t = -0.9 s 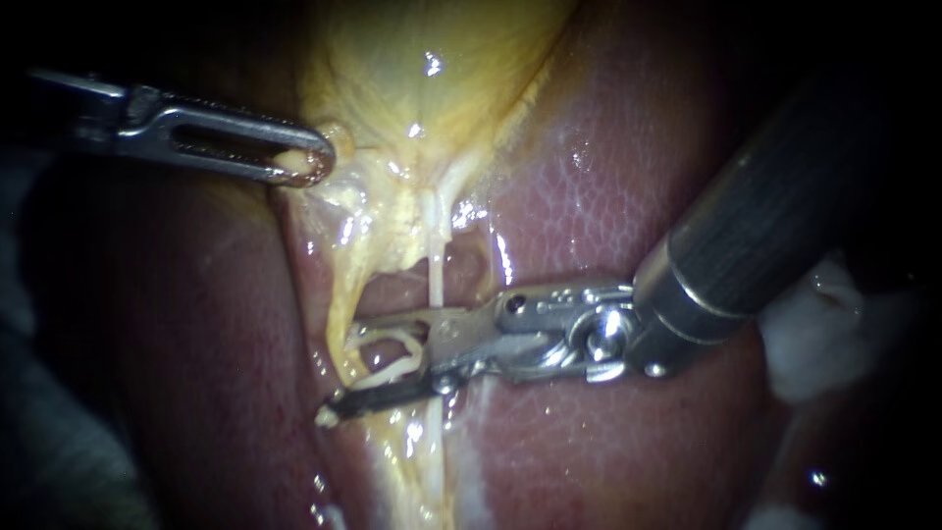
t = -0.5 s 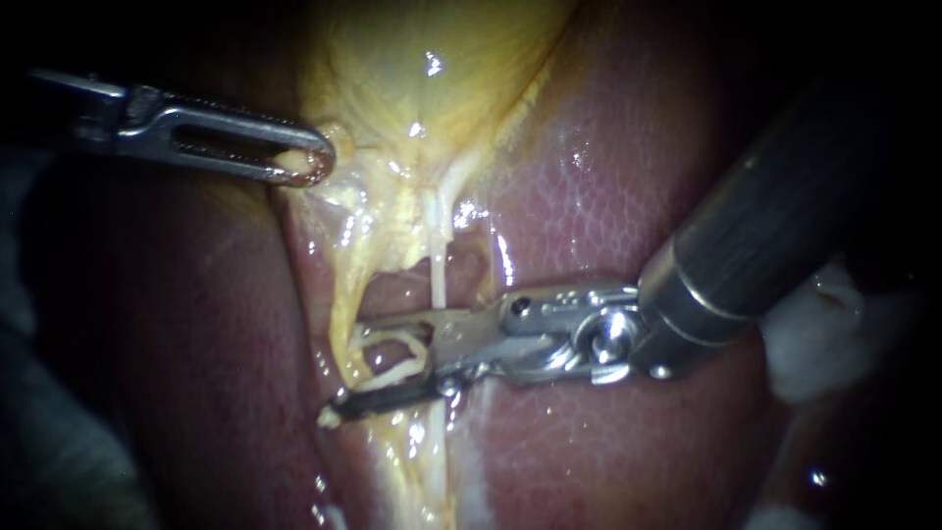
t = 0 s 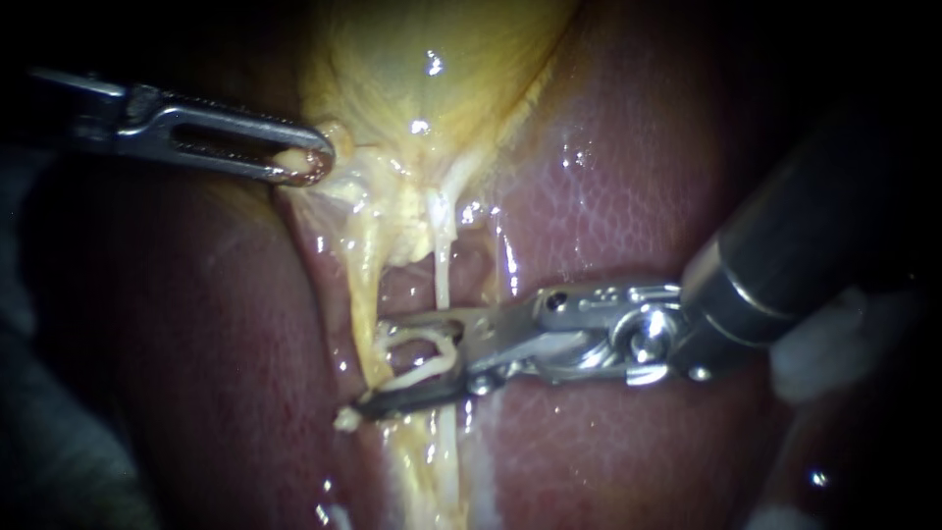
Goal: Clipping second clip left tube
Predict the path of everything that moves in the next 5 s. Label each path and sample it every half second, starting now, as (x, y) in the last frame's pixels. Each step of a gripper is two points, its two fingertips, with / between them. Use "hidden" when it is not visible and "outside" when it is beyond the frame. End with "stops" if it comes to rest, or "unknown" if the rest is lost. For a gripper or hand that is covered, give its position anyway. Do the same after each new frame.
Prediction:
white plastic surgical clip: (414, 361) (447, 349) (458, 358) (464, 363) (464, 361) (437, 363) (399, 369) (387, 380) (375, 391) (372, 394) (381, 382)
right gripper: (375, 330)/(356, 408) (408, 319)/(390, 402) (416, 331)/(403, 408) (421, 338)/(412, 410) (422, 335)/(416, 403) (396, 341)/(390, 402) (358, 351)/(349, 406) (342, 360)/(336, 420) (327, 369)/(322, 434) (324, 373)/(319, 438) (332, 366)/(330, 427)

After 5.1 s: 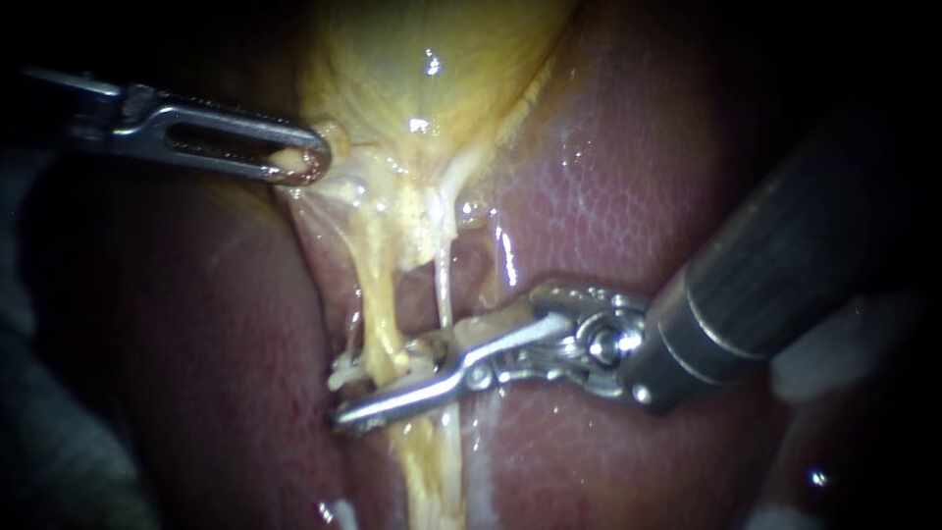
white plastic surgical clip: (383, 378) (413, 356) (448, 346) (470, 339) (474, 337) (444, 350) (415, 361) (388, 371) (370, 377) (370, 394) (367, 400)
right gripper: (334, 364)/(333, 424) (373, 342)/(360, 397) (406, 332)/(400, 388) (430, 325)/(423, 381) (433, 324)/(427, 380) (403, 333)/(394, 390) (371, 341)/(364, 399) (341, 349)/(340, 408) (324, 354)/(322, 416) (322, 375)/(318, 434) (315, 389)/(313, 427)

